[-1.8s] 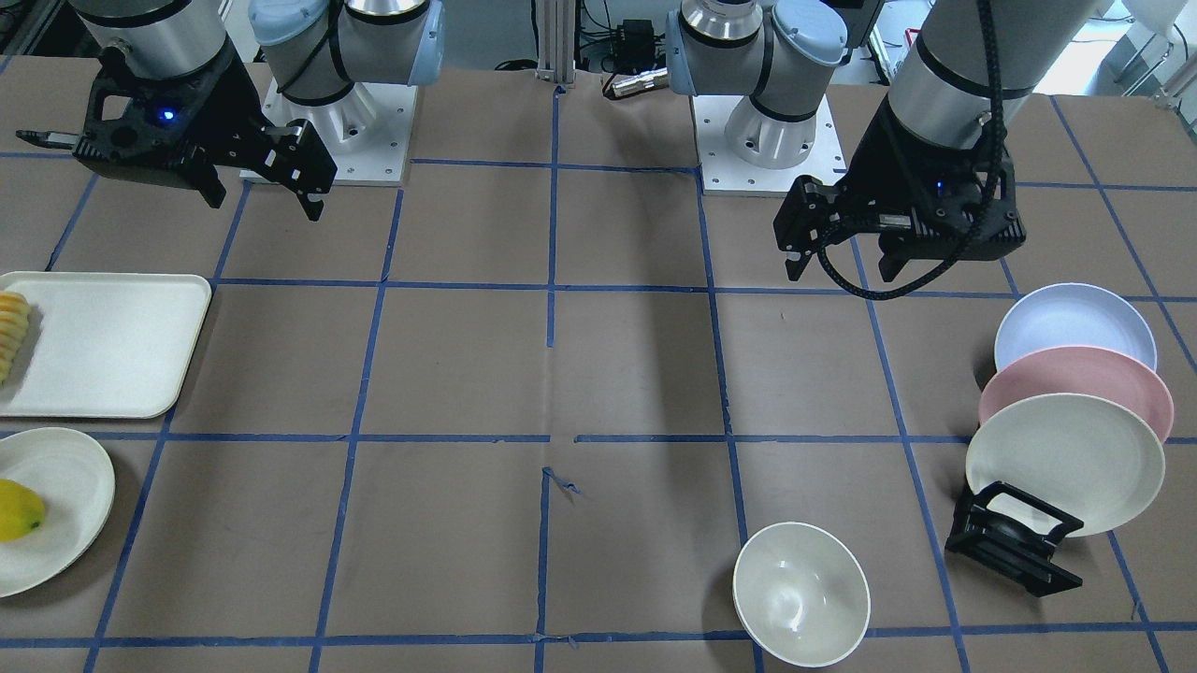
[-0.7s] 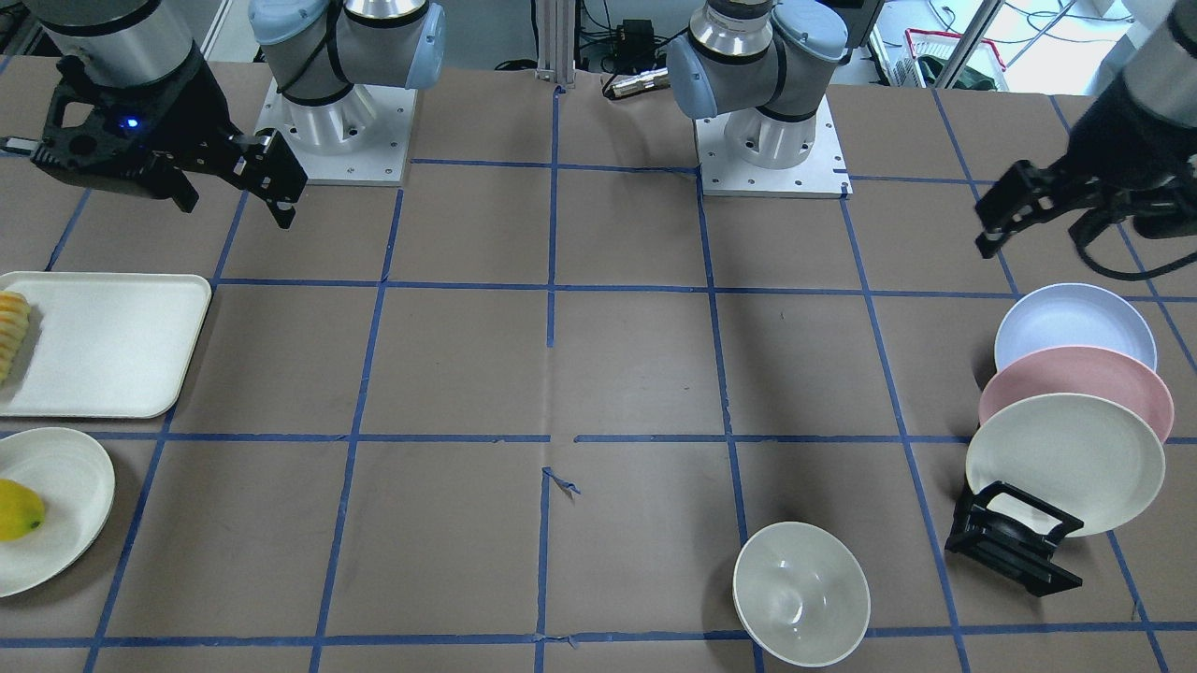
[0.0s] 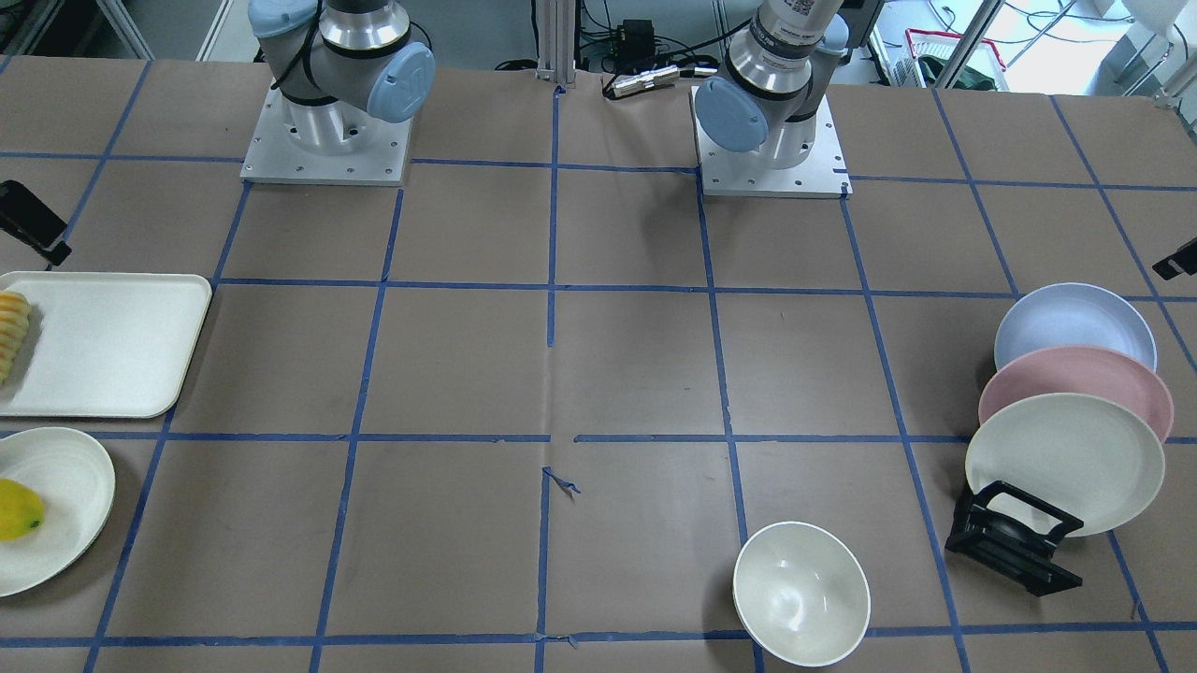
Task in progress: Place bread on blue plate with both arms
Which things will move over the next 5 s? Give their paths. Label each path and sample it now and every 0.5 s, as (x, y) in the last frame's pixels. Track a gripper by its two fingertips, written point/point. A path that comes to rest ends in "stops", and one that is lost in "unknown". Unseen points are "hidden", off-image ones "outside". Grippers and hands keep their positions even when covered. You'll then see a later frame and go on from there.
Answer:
striped bread loaf: (2, 338) (2, 338) (2, 338) (2, 338) (2, 336) (1, 329) (2, 323) (17, 320) (63, 314) (146, 307) (208, 303)
blue plate: (1075, 338) (1075, 338) (1075, 338) (1075, 338) (1074, 338) (1071, 337) (1069, 337) (1073, 344) (1085, 340) (1106, 324) (1089, 300)
robot's left gripper: outside/(1159, 271) (1175, 252)/(1131, 291) (1168, 281)/(1127, 320) (1148, 301)/(1116, 333) (1134, 300)/(1110, 325) (1131, 302)/(1117, 317) (1131, 323)/(1128, 327) (1128, 325)/(1128, 325) (1137, 318)/(1137, 318) (1157, 289)/(1157, 289) (1191, 240)/(1191, 240)
robot's right gripper: (61, 257)/outside outside outside outside (11, 350)/outside outside outside outside (65, 322)/(57, 321) (150, 313)/(142, 312) (211, 311)/(203, 309)

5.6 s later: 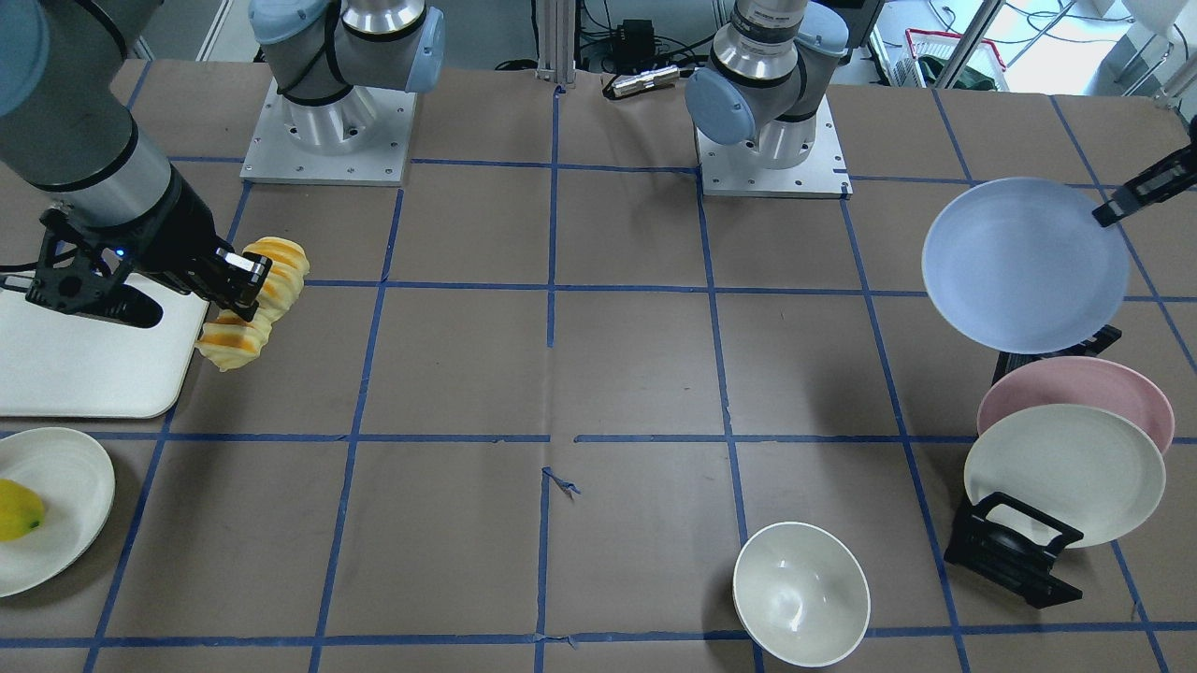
striped bread loaf: (254, 303) (288, 312) (331, 324) (395, 343) (459, 363) (494, 376) (521, 387) (548, 398) stops
blue plate: (1025, 265) (799, 320) (634, 362) (595, 378) (555, 393) stops
robot's left gripper: (1097, 221)/(1097, 221) (858, 299)/(858, 299) (689, 370)/(689, 370) (625, 384)/(625, 384) (637, 399)/(610, 393) (744, 384)/(672, 376) (847, 280)/(758, 275) (875, 248)/(782, 246) (856, 259)/(763, 253) stops
robot's right gripper: (251, 312)/(244, 311) (282, 317)/(274, 316) (335, 330)/(327, 329) (395, 342)/(387, 341) (458, 366)/(450, 365) (507, 388)/(500, 388) (548, 400)/(542, 399) (558, 402)/(549, 401) (575, 397)/(525, 392) (539, 374)/(469, 362) (387, 336)/(307, 319)

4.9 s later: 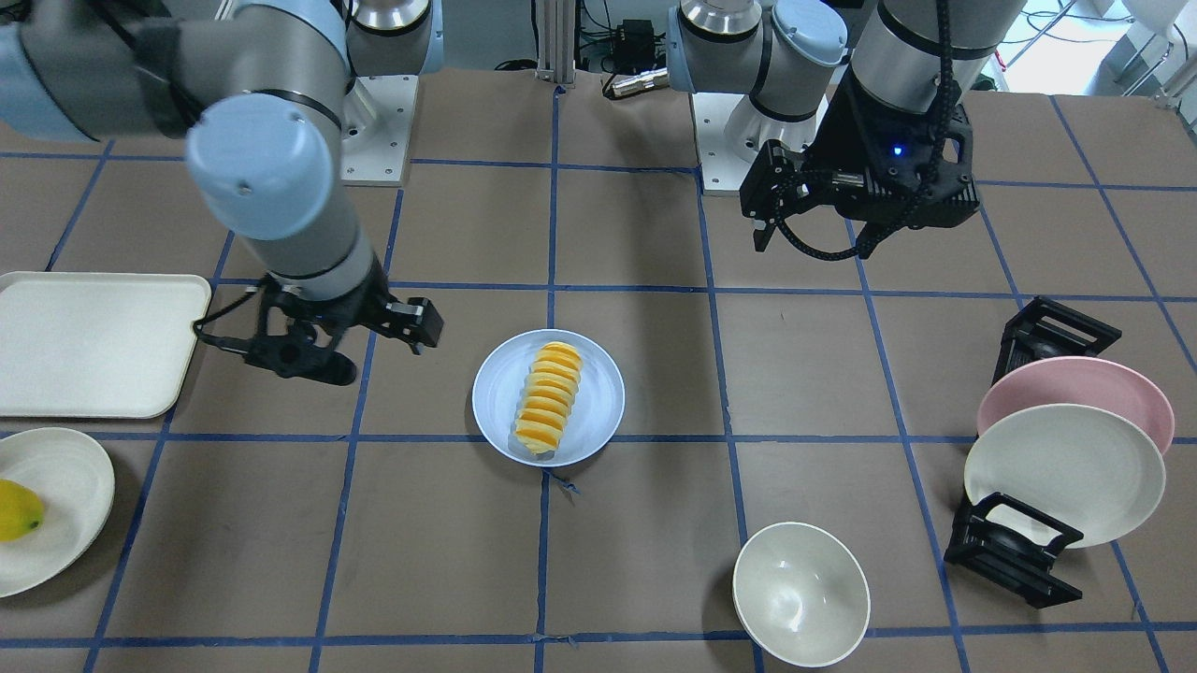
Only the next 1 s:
robot's right gripper: (425, 346)/(347, 329) (333, 311)/(249, 300) (303, 272)/(212, 259)

